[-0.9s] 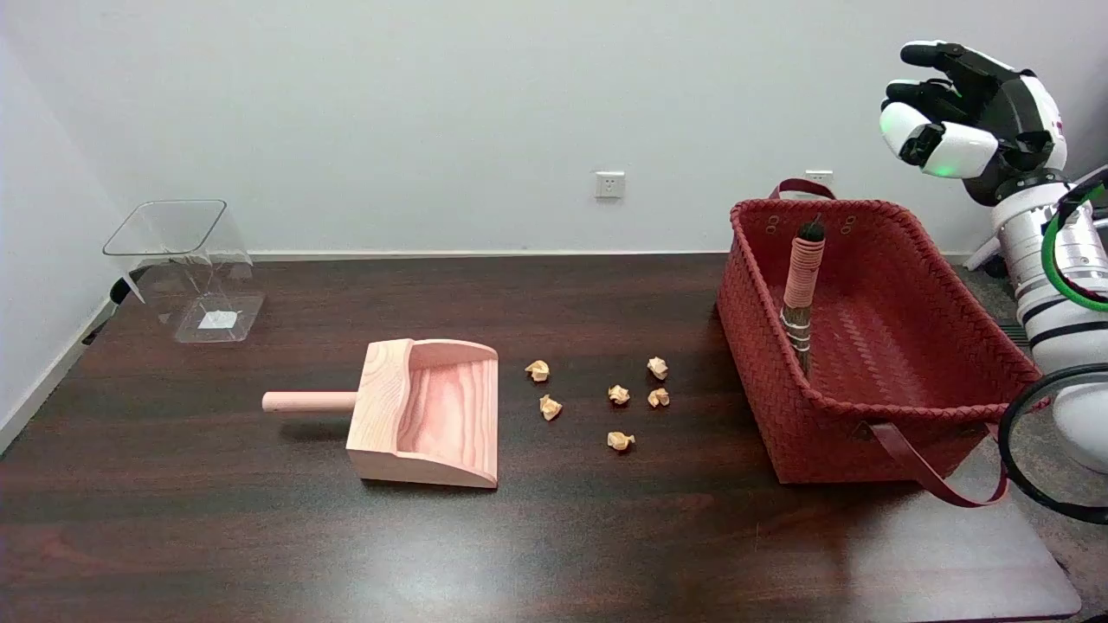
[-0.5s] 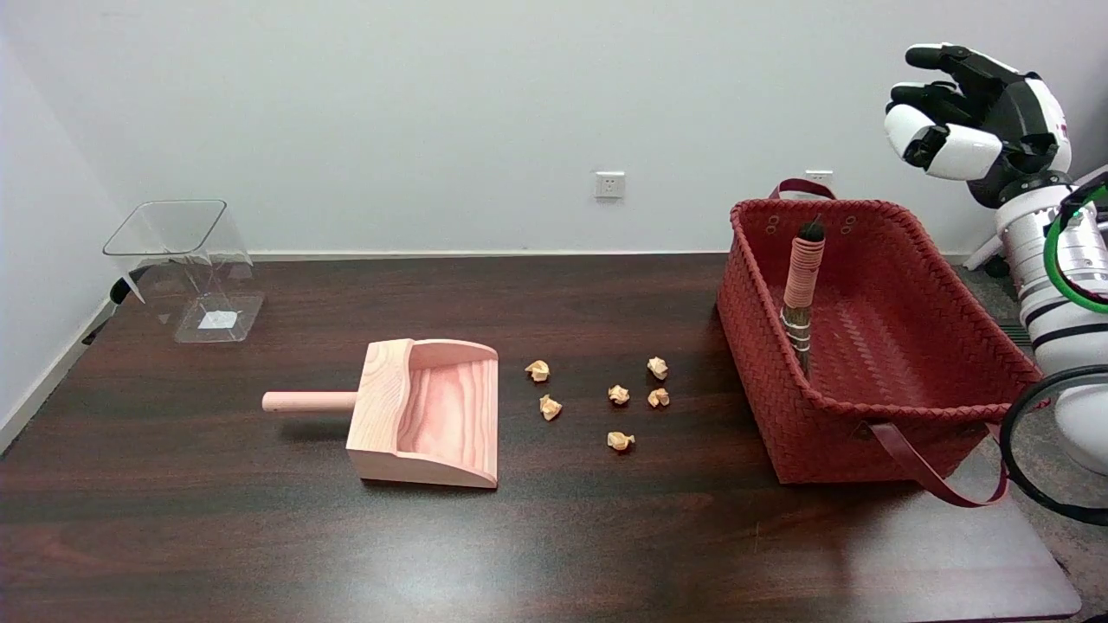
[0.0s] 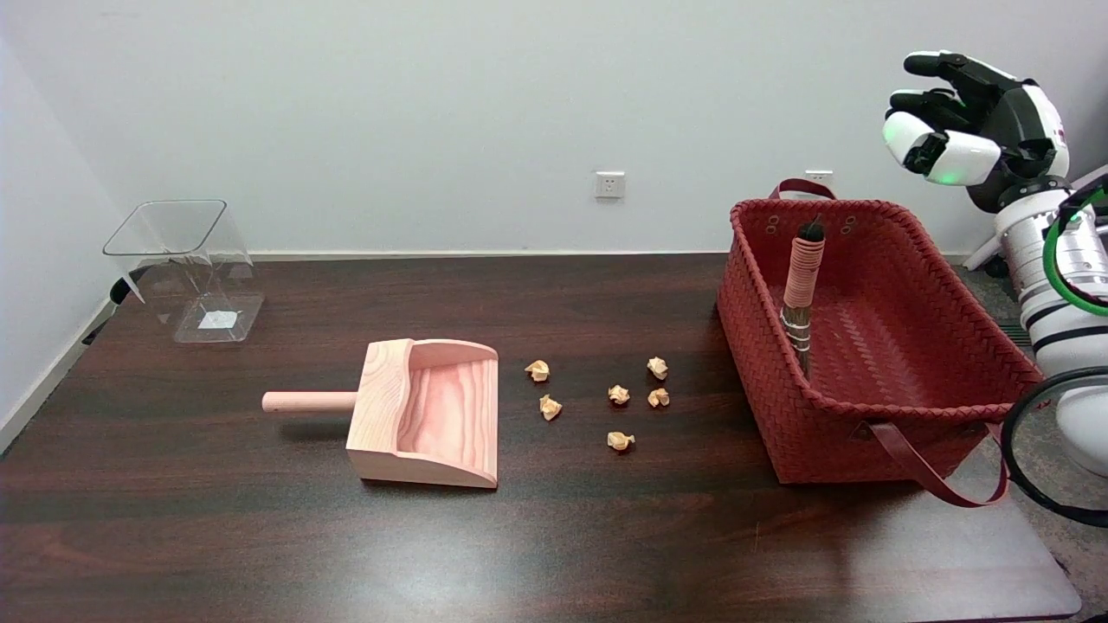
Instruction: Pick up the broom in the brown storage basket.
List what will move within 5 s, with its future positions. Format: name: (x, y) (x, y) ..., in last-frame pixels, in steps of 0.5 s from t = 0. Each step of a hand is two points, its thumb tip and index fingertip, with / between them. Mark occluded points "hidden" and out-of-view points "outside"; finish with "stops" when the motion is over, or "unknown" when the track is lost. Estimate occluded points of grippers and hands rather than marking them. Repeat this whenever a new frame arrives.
black and white robot hand: (888, 123)/(905, 64) (879, 140)/(895, 76) (923, 213)/(956, 108) (907, 261)/(942, 145) (855, 280)/(885, 169) (814, 286)/(841, 180) (784, 294)/(788, 194) (755, 291)/(750, 215) (743, 286)/(743, 216) (753, 258)/(774, 239) (750, 256)/(776, 239)

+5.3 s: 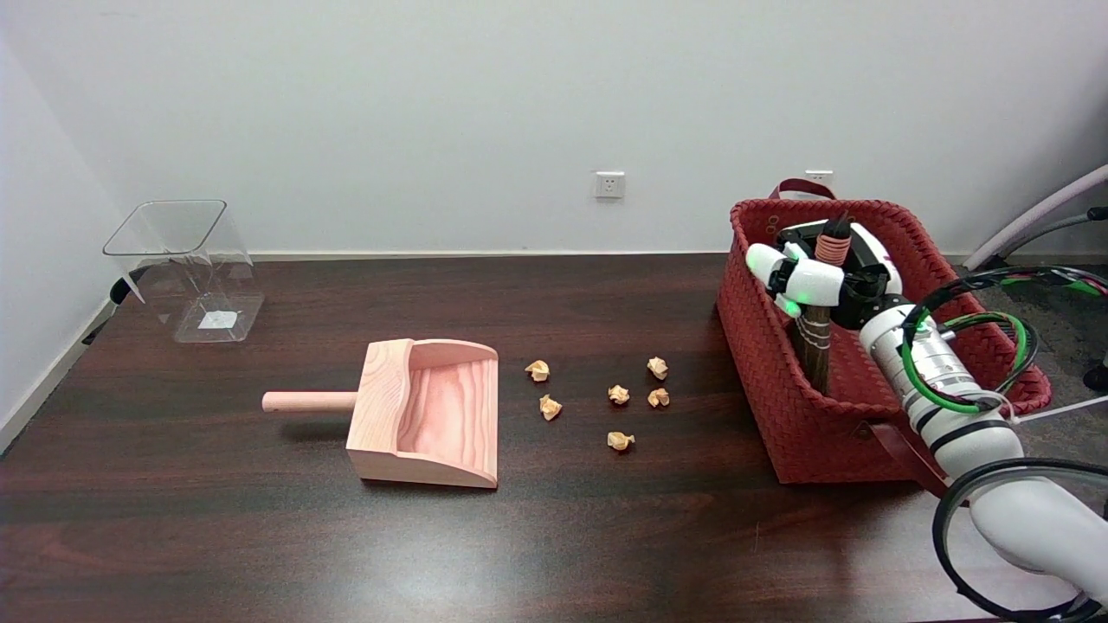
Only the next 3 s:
straw hand broom with wrapped handle: (812, 336) (810, 327) (814, 265) (823, 202) (838, 164) (810, 167) (773, 179)
black and white robot hand: (748, 254)/(777, 239) (755, 241)/(774, 230) (755, 175)/(775, 164) (761, 109)/(783, 97) (778, 62)/(801, 53) (753, 61)/(776, 52) (718, 71)/(741, 61)

